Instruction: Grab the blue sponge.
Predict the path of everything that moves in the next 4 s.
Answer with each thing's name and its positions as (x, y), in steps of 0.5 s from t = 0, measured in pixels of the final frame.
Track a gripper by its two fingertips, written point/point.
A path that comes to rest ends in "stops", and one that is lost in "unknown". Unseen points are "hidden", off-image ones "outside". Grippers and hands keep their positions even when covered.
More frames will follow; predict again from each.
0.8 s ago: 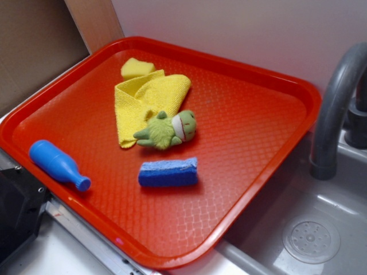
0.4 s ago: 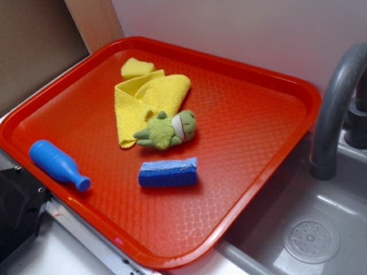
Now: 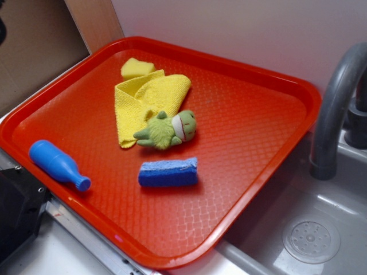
blue sponge: (169, 173) (169, 173) (169, 173) (169, 173) (169, 173) (168, 170) (159, 144) (125, 75) (99, 30)
robot's right gripper: outside/(3, 35) (34, 29)/(60, 43) (105, 65)/(121, 94) (138, 120)/(146, 160) (158, 153)/(164, 196) (166, 165)/(168, 201) (156, 144)/(160, 167) (131, 89)/(138, 108) (63, 17)/(80, 25)

